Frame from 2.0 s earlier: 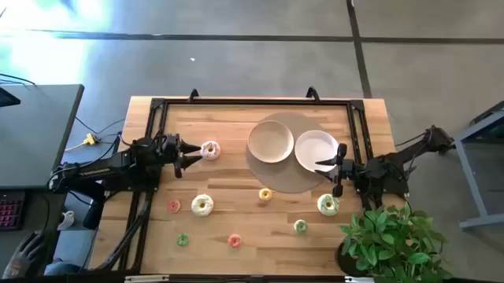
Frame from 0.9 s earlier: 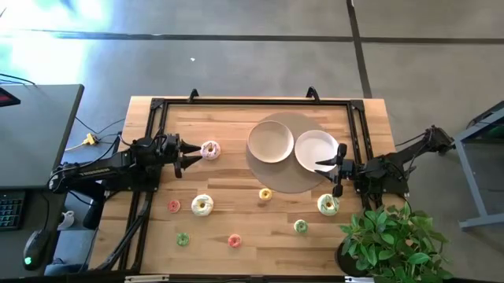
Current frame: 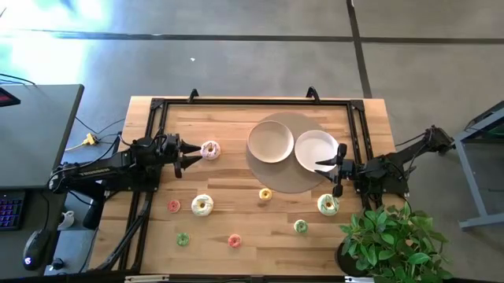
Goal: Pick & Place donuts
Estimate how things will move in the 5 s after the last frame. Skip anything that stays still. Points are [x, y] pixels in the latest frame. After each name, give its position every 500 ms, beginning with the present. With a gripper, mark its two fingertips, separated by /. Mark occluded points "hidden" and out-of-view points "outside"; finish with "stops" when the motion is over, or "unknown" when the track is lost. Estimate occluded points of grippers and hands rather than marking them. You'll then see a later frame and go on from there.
robot's right gripper: [315, 170]/[315, 164] [315, 170]/[315, 164] [315, 170]/[315, 164] [315, 169]/[316, 162] [315, 171]/[316, 165] [317, 165]/[318, 159] [315, 159]/[317, 152] [313, 168]/[313, 162] [315, 177]/[314, 171] [320, 200]/[321, 194] [324, 203]/[324, 198]

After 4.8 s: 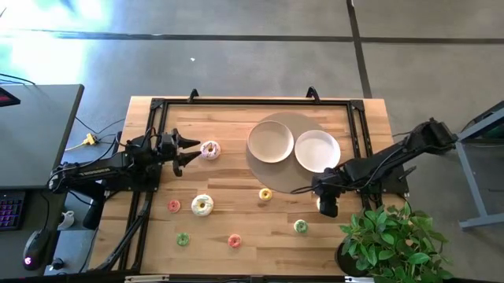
large mint-green iced donut: [328, 204] [328, 204] [306, 166] [314, 152] [322, 138] stops
large pink iced donut: [209, 149] [209, 149] [209, 149] [209, 149] [209, 149] [209, 149] [209, 149] [209, 149] [209, 149] [210, 149] [220, 148]
robot's left gripper: [201, 143]/[202, 152] [201, 143]/[201, 152] [199, 139]/[199, 149] [199, 139]/[199, 149] [199, 139]/[199, 149] [199, 138]/[200, 147] [200, 145]/[199, 154] [203, 135]/[206, 143] [209, 145]/[213, 153] [208, 150]/[213, 157] [212, 153]/[213, 154]
robot's right gripper: [321, 202]/[322, 196] [325, 203]/[325, 203] [303, 160]/[304, 159] [321, 138]/[321, 138] [322, 135]/[326, 132] [287, 123]/[291, 118] [253, 147]/[254, 141] [248, 137]/[250, 130] [249, 135]/[251, 128] [249, 134]/[251, 127] [260, 129]/[263, 122]

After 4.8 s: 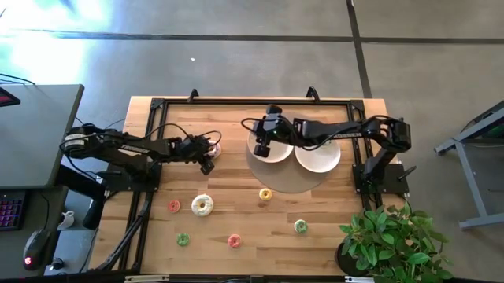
large pink iced donut: [211, 149] [233, 146] [255, 142] [276, 140] [303, 144] [312, 144] [311, 145] [311, 147] [318, 155] [329, 151] [329, 151]
robot's left gripper: [210, 153]/[213, 157] [229, 149]/[229, 149] [260, 128]/[260, 128] [275, 145]/[275, 146] [306, 150]/[306, 150] [307, 150]/[307, 151] [307, 151]/[308, 152] [308, 152]/[309, 153] [306, 151]/[308, 157] [292, 153]/[295, 163] [273, 131]/[276, 141]
robot's right gripper: [252, 131]/[254, 124] [277, 129]/[280, 122] [280, 125]/[284, 118] [280, 125]/[283, 118] [282, 124]/[285, 118] [293, 122]/[297, 116] [291, 126]/[294, 120] stops

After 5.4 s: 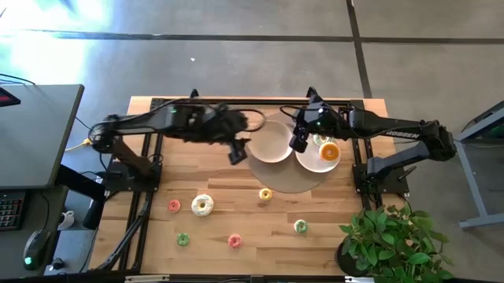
large white sprinkled donut: [202, 205] [202, 205] [202, 205] [202, 205] [202, 205] [202, 205] [202, 205] [202, 205] [202, 205] [202, 205] [215, 189]
robot's left gripper: [245, 127]/[250, 139] [210, 147]/[216, 158] [192, 156]/[198, 165] [188, 155]/[194, 164] [190, 157]/[195, 166] [190, 157]/[195, 166] [190, 162]/[195, 171] [190, 169]/[194, 177] [189, 172]/[193, 181] [189, 173]/[192, 182] [188, 178]/[191, 187]
robot's right gripper: [288, 125]/[291, 118] [284, 121]/[287, 114] [281, 120]/[285, 113] [288, 135]/[290, 128] [294, 157]/[295, 150] [276, 169]/[276, 161] [244, 193]/[243, 187] [213, 215]/[211, 209] [209, 214]/[206, 207] [210, 213]/[207, 206] [212, 199]/[212, 198]

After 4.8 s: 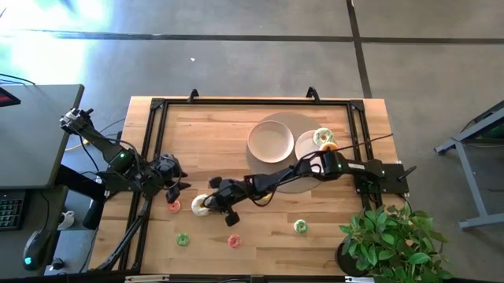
large white sprinkled donut: [202, 205] [235, 166] hidden hidden hidden hidden hidden [313, 153] stops
small green donut: [300, 226] [300, 226] [300, 226] [300, 226] [300, 226] [300, 226] [300, 226] [296, 215] [287, 188] [277, 160] [273, 148]
robot's left gripper: [188, 176]/[191, 185] [188, 178]/[191, 187] [188, 178]/[191, 187] [188, 177]/[191, 186] [189, 176]/[192, 186] [192, 169]/[196, 178] [193, 167]/[198, 176] [194, 166]/[198, 175] stops
robot's right gripper: [210, 209]/[209, 206] [239, 167]/[239, 166] [287, 147]/[287, 147] [311, 150]/[311, 150] [313, 155]/[314, 153] [305, 159]/[307, 151] [299, 203]/[298, 192] [303, 227]/[302, 216] [301, 225]/[301, 220] [273, 181]/[273, 180] [277, 142]/[277, 142]

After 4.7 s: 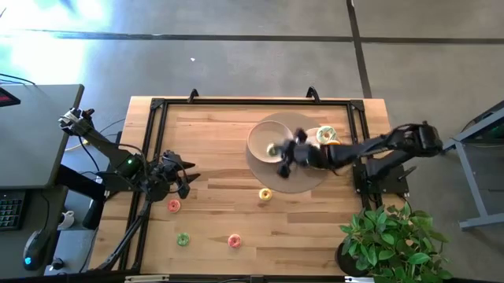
small yellow donut: [265, 194] [265, 194] [265, 194] [265, 194] [265, 194] [265, 194] [269, 179] [274, 161] [278, 146] stops
robot's left gripper: [196, 165]/[201, 174] [197, 166]/[201, 175] [197, 166]/[201, 175] [197, 166]/[201, 175] [197, 166]/[202, 175] [197, 166]/[202, 175] [197, 166]/[202, 175] [197, 166]/[202, 175] [197, 166]/[202, 175] [197, 179]/[202, 187] [183, 202]/[189, 207]
robot's right gripper: [273, 149]/[274, 149] [278, 142]/[279, 141] [276, 144]/[278, 141] [277, 152]/[280, 145] [265, 192]/[264, 186] [265, 193]/[266, 188] [268, 148]/[268, 147] [280, 146]/[280, 146] [277, 148]/[280, 143] [272, 151]/[274, 145] [272, 151]/[274, 145]

